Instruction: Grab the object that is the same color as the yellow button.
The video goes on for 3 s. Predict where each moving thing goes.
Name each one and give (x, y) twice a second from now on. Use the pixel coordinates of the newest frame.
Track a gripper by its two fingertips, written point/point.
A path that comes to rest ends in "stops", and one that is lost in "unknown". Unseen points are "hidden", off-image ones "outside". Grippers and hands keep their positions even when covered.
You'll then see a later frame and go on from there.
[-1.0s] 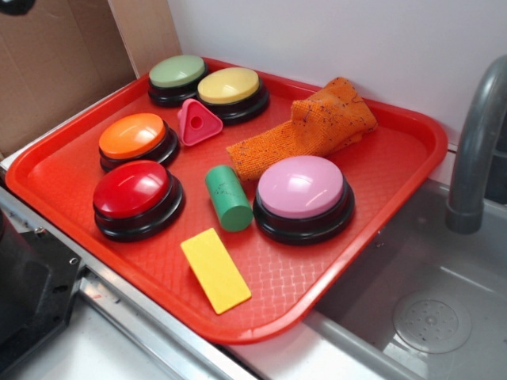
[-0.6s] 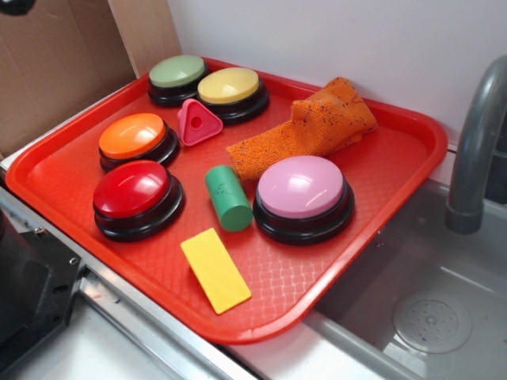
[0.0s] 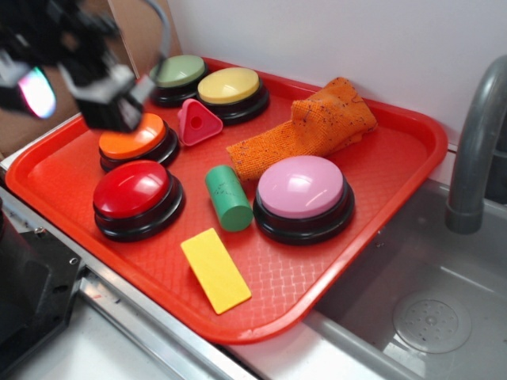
yellow rectangular block: (215, 271) (215, 271) (215, 271) (215, 271) (210, 268) (203, 264) (196, 260)
robot's right gripper: (49, 114)/(118, 126) (126, 219)/(198, 227) (163, 257)/(235, 261) (176, 272)/(250, 272) (187, 273)/(259, 273) (198, 262)/(264, 265) (191, 245)/(242, 258)

